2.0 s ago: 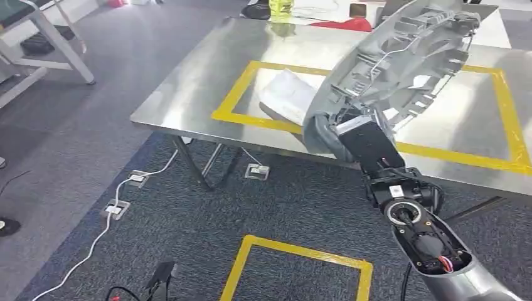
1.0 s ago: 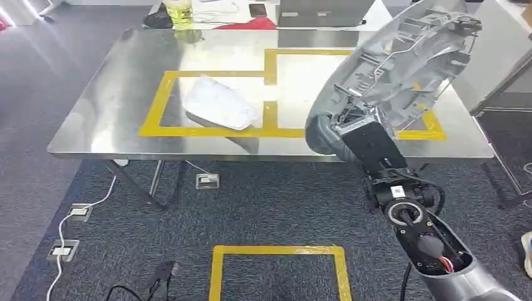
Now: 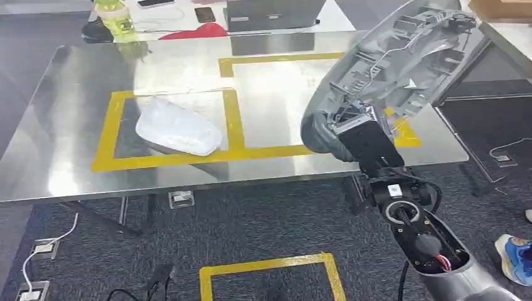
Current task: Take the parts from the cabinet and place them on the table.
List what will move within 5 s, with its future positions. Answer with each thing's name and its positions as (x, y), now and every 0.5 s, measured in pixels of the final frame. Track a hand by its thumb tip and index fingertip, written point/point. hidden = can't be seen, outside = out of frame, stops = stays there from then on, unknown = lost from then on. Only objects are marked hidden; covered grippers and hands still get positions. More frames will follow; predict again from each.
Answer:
grey wheel cover: (390, 72) (391, 77) (389, 78) (390, 77) (391, 77) (390, 77) (384, 78) (385, 80) (387, 79) (387, 65) (356, 33)
right robot hand: (317, 117)/(345, 106) (322, 121)/(349, 109) (321, 122)/(348, 110) (320, 122)/(347, 110) (320, 122)/(348, 111) (319, 122)/(347, 111) (316, 123)/(343, 111) (316, 124)/(344, 112) (317, 124)/(344, 111) (316, 112)/(336, 95) (284, 91)/(295, 69)

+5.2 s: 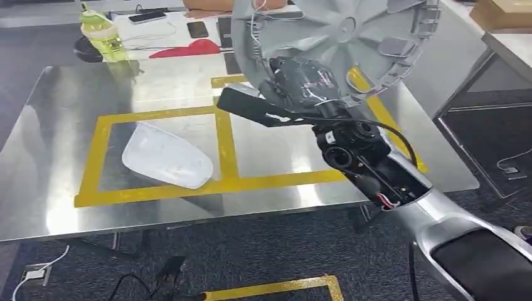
grey wheel cover: (337, 21) (303, 33) (275, 48) (261, 65) (294, 70) (328, 73) (362, 74) (358, 75) (351, 78) (330, 80) (313, 81)
right robot hand: (264, 86)/(274, 61) (248, 93)/(249, 79) (243, 112)/(237, 103) (251, 123)/(245, 115) (277, 121)/(271, 112) (302, 119)/(296, 111) (330, 118)/(324, 109) (327, 119)/(321, 110) (322, 122)/(316, 113) (305, 124)/(299, 116) (291, 127)/(284, 120)

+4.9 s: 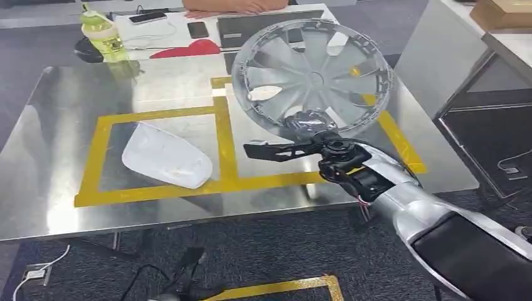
grey wheel cover: (313, 81) (311, 84) (311, 86) (310, 88) (295, 117) (290, 125) stops
right robot hand: (292, 126)/(285, 119) (288, 130)/(282, 122) (288, 131)/(282, 124) (287, 134)/(282, 123) (287, 139)/(279, 116) (287, 141)/(278, 114) (290, 141)/(282, 113) (298, 131)/(293, 102) (305, 118)/(299, 86) (319, 107)/(301, 69) (362, 106)/(312, 66)

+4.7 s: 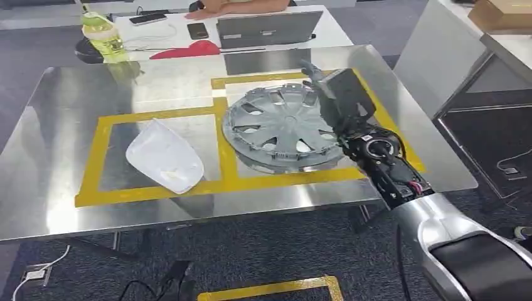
grey wheel cover: (290, 126) (290, 126) (283, 122) (270, 116) (267, 105) (270, 92) (277, 85) (283, 81) (293, 81) (293, 81) (239, 86)
right robot hand: (327, 102)/(301, 62) (384, 109)/(320, 68) (410, 112)/(327, 69) (415, 114)/(325, 67) (419, 116)/(326, 67) (425, 118)/(329, 69) (417, 114)/(333, 68) (403, 106)/(342, 67) (397, 99)/(349, 65) (419, 90)/(385, 64) (437, 89)/(408, 68)

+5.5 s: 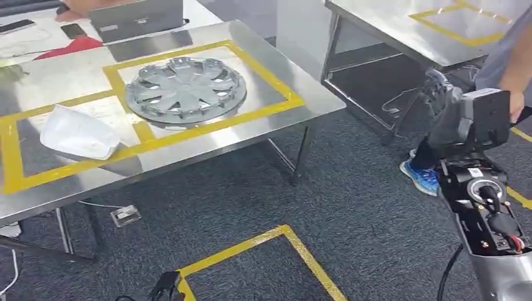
grey wheel cover: (185, 91) (123, 106) (83, 117) (38, 143) (0, 166) hidden hidden hidden hidden hidden hidden
right robot hand: (455, 89)/(431, 72) (474, 95)/(451, 80) (501, 126)/(478, 113) outside outside outside outside outside outside outside outside
standing person's hand: (517, 119)/(510, 123) (461, 104)/(451, 104) (446, 97)/(436, 101) (397, 79)/(388, 85) (335, 58)/(327, 66) (262, 41)/(257, 48) (191, 28)/(188, 37) (125, 19)/(119, 27) outside outside outside

